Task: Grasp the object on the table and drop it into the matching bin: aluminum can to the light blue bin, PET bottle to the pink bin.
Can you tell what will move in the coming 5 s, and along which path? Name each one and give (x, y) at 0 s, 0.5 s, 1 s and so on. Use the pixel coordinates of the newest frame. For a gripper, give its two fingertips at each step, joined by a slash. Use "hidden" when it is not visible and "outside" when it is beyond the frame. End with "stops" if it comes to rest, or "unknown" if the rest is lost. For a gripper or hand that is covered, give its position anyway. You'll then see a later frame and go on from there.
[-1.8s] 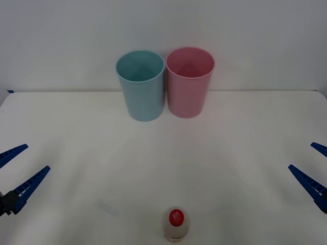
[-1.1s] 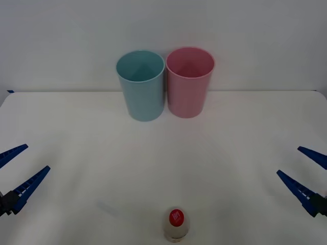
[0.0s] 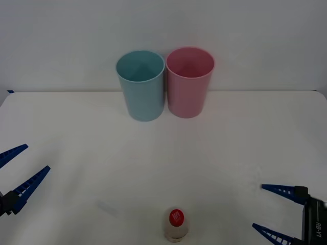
clear PET bottle with red cap: (176, 225) (176, 225) (176, 225) (176, 225) (176, 224) (177, 222) (177, 220) (179, 213) (185, 195) (195, 160) (218, 119)
robot's right gripper: (257, 224)/(264, 189) (237, 241)/(242, 202) outside/(220, 206) outside/(202, 207) outside/(185, 208) (163, 244)/(174, 204) (166, 231)/(171, 214) (169, 220)/(171, 213) (173, 200)/(176, 193) (180, 168)/(183, 161) (194, 117)/(198, 112)

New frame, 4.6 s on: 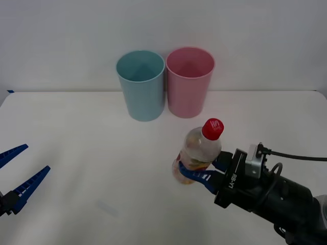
clear PET bottle with red cap: (197, 153) (223, 110) (250, 68) (249, 47) (230, 39) (211, 31) (209, 30) (208, 30) (203, 46) (198, 64) (193, 82)
robot's right gripper: (182, 157)/(186, 151) (197, 107)/(202, 102) (226, 66)/(231, 62) (237, 56)/(243, 52) (216, 46)/(220, 43) (198, 36)/(203, 33) (198, 34)/(202, 31) (197, 35)/(201, 33) (189, 40)/(208, 29) (187, 43)/(210, 29) (187, 58)/(209, 39)

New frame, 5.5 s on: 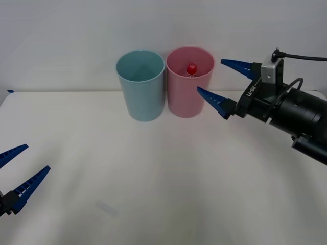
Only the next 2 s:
robot's right gripper: (201, 89)/(222, 65) (225, 125)/(249, 97) (260, 161)/(287, 131) (284, 187)/(312, 160) (288, 191)/(317, 165)

